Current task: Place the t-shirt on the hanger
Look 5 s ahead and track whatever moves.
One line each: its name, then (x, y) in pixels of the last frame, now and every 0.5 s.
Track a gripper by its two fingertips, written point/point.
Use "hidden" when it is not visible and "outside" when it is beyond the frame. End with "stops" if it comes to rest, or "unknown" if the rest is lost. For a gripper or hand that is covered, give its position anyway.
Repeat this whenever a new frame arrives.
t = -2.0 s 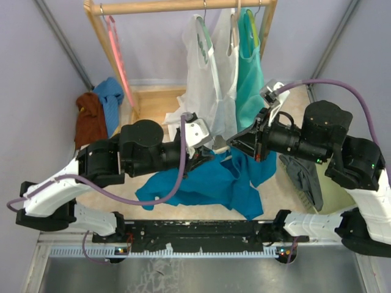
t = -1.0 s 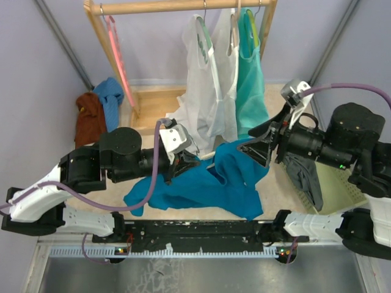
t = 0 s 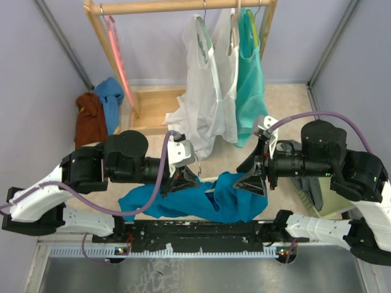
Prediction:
teal blue t-shirt: (200, 198) (202, 201) (212, 193) (222, 185) (226, 177) (227, 186) (228, 190) (223, 183) (215, 180) (208, 180) (205, 179)
cream hanger with metal hook: (199, 184) (199, 187) (209, 176) (219, 166) (231, 160) (233, 172) (233, 177) (233, 170) (230, 169) (226, 171) (227, 171)
robot's left gripper: (201, 183)/(201, 184) (201, 186)/(201, 186) (201, 172)/(203, 179) (163, 139)/(170, 147) (147, 145)/(155, 152) (155, 155)/(164, 165) (166, 158)/(166, 158) (150, 152)/(150, 152) (129, 144)/(129, 144) (109, 140)/(109, 140) (106, 140)/(106, 140)
robot's right gripper: (231, 183)/(234, 170) (229, 184)/(230, 177) (233, 180)/(233, 180) (245, 171)/(245, 171) (258, 166)/(258, 166) (264, 177)/(264, 177) (264, 181)/(264, 181) (265, 177)/(265, 177) (262, 173)/(262, 173) (251, 176)/(251, 176) (257, 177)/(257, 177)

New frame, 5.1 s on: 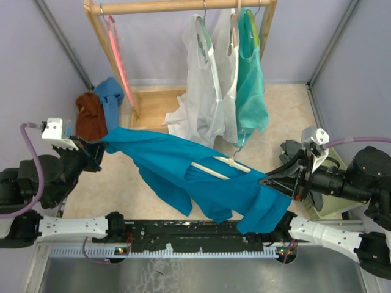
teal blue t-shirt: (204, 178) (213, 182) (219, 184) (215, 182) (210, 183) (202, 189) (200, 191) (199, 193) (201, 188) (206, 178) (201, 177)
cream hanger with metal hook: (227, 171) (223, 167) (216, 162) (204, 155) (196, 156) (193, 170) (191, 174) (188, 176) (189, 168) (193, 151) (189, 152)
robot's left gripper: (106, 140)/(106, 140) (96, 132)/(102, 132) (162, 137)/(170, 143) (186, 129)/(195, 137) (192, 124)/(204, 133) (176, 126)/(187, 139) (191, 143)/(199, 159) (189, 146)/(196, 160) (193, 142)/(197, 148) (198, 126)/(198, 126) (198, 109)/(202, 111)
robot's right gripper: (258, 177)/(258, 177) (254, 172)/(254, 172) (245, 168)/(245, 168) (228, 159)/(228, 159) (222, 157)/(222, 157) (224, 171)/(224, 171) (222, 178)/(222, 178) (220, 178)/(220, 178) (219, 176)/(219, 176) (220, 159)/(221, 159) (215, 150)/(215, 150)

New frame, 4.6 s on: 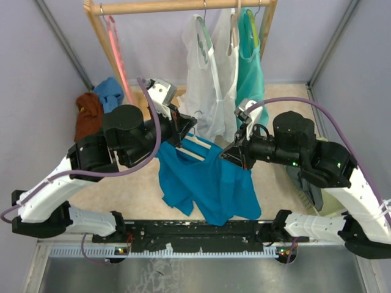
teal blue t-shirt: (206, 175) (199, 177) (193, 181) (195, 187) (197, 193) (191, 210) (186, 226) (185, 230) (187, 230) (185, 231) (183, 236)
cream hanger with metal hook: (192, 147) (187, 154) (183, 161) (186, 169) (188, 178) (189, 197) (190, 216) (192, 220) (194, 220) stops
robot's left gripper: (196, 118)/(196, 118) (200, 110)/(205, 112) (201, 120)/(208, 127) (204, 130)/(210, 142) (182, 122)/(188, 132) (203, 133)/(207, 149) (210, 150)/(210, 153) (202, 175)/(202, 177) (198, 179)/(198, 180) (189, 183)/(189, 184) (199, 168)/(196, 180)
robot's right gripper: (219, 153)/(219, 153) (213, 151)/(213, 151) (216, 165)/(216, 165) (221, 178)/(221, 178) (222, 178)/(222, 177) (221, 199)/(221, 199) (224, 205)/(224, 205) (222, 205)/(222, 205) (226, 204)/(226, 204) (225, 201)/(225, 201) (228, 204)/(228, 204)

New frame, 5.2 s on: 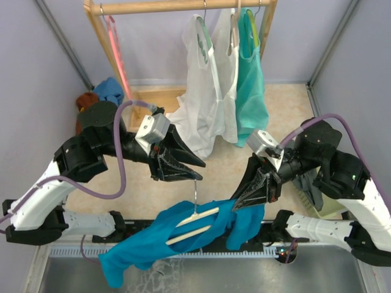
teal blue t-shirt: (182, 238) (179, 239) (175, 239) (178, 230) (181, 221) (183, 206) (183, 201) (184, 194) (185, 185) (189, 169) (191, 163)
cream hanger with metal hook: (195, 223) (191, 224) (186, 223) (185, 213) (183, 202) (180, 180) (181, 172) (180, 164) (180, 153) (181, 134) (181, 126)
robot's left gripper: (206, 165)/(204, 176) (205, 172)/(201, 182) (194, 181)/(188, 191) (193, 181)/(191, 186) (188, 178)/(187, 179) (189, 157)/(189, 160) (190, 130)/(194, 144) (178, 116)/(189, 137) (162, 105)/(178, 122) (162, 104)/(179, 117) (177, 98)/(195, 111)
robot's right gripper: (226, 206)/(226, 206) (225, 207)/(225, 207) (218, 204)/(218, 204) (212, 191)/(212, 191) (215, 184)/(214, 184) (212, 170)/(212, 170) (213, 164)/(213, 164) (213, 163)/(213, 163) (211, 150)/(211, 150) (211, 133)/(211, 133) (209, 127)/(209, 127)

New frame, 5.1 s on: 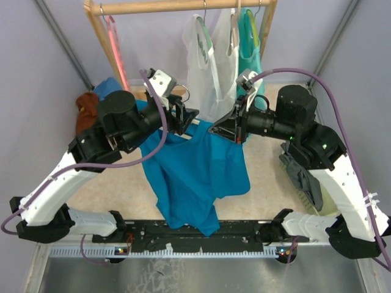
teal blue t-shirt: (191, 162) (189, 152) (186, 133) (188, 119) (189, 121) (189, 122) (189, 122) (188, 122) (194, 124) (201, 126) (197, 128)
cream hanger with metal hook: (181, 125) (177, 115) (171, 97) (166, 85) (173, 87) (176, 87) (175, 87) (173, 87) (170, 88) (169, 88) (171, 93)
robot's left gripper: (182, 98)/(199, 110) (192, 99)/(193, 99) (186, 70)/(186, 70) (180, 53)/(180, 54) (187, 57)/(187, 57) (190, 59)/(191, 59) (192, 60)/(192, 60) (187, 59)/(187, 59) (183, 60)/(183, 60) (179, 60)/(179, 60) (178, 62)/(178, 62)
robot's right gripper: (209, 127)/(209, 127) (209, 125)/(209, 124) (224, 124)/(235, 104) (260, 127)/(264, 120) (233, 135)/(240, 130) (227, 128)/(235, 122) (227, 124)/(227, 124) (239, 126)/(239, 126) (262, 122)/(262, 122) (292, 115)/(292, 115) (281, 125)/(288, 121)

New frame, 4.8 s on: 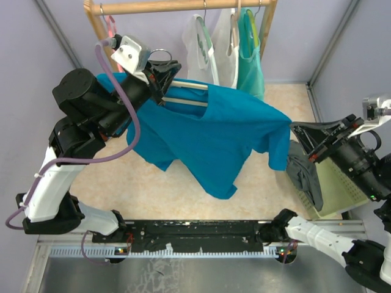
teal blue t-shirt: (198, 126) (195, 133) (194, 138) (195, 137) (196, 137) (197, 135) (198, 134) (198, 135) (197, 133) (195, 130) (196, 128)
cream hanger with metal hook: (169, 90) (176, 100) (184, 108) (187, 109) (189, 110) (191, 109) (191, 108) (189, 105) (186, 100) (180, 93) (175, 87)
robot's left gripper: (178, 62)/(178, 62) (186, 69)/(186, 69) (201, 83)/(201, 84) (204, 85)/(204, 86) (205, 86)/(205, 86) (207, 84)/(207, 84) (208, 85)/(208, 85) (207, 81)/(207, 81) (202, 76)/(202, 76) (192, 63)/(193, 63) (190, 59)/(190, 59)
robot's right gripper: (289, 121)/(290, 121) (275, 113)/(283, 108) (231, 102)/(240, 94) (226, 115)/(232, 107) (229, 114)/(229, 114) (233, 112)/(234, 111) (246, 109)/(246, 109) (241, 112)/(246, 106) (256, 140)/(264, 129) (246, 141)/(252, 135) (264, 125)/(264, 125)

